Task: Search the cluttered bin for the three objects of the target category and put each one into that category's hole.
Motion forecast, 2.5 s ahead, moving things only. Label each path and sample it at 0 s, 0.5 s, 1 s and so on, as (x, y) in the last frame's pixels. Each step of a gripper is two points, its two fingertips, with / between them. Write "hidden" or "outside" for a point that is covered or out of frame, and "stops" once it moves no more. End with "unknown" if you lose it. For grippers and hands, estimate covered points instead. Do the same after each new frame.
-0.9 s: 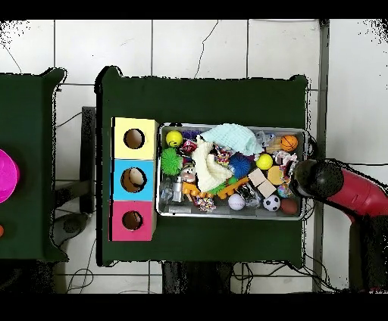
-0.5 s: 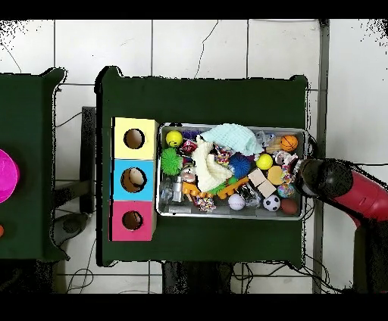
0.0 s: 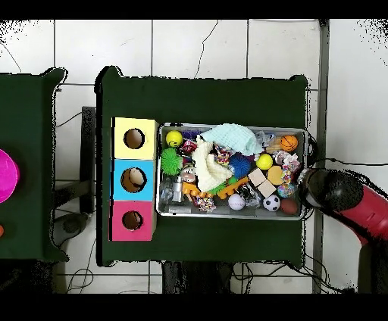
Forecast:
gripper: (299, 175)/(310, 181) (280, 188)/(291, 194) (261, 184)/(271, 191) (259, 185)/(269, 190) (272, 187)/(284, 189) (280, 185)/(291, 183)

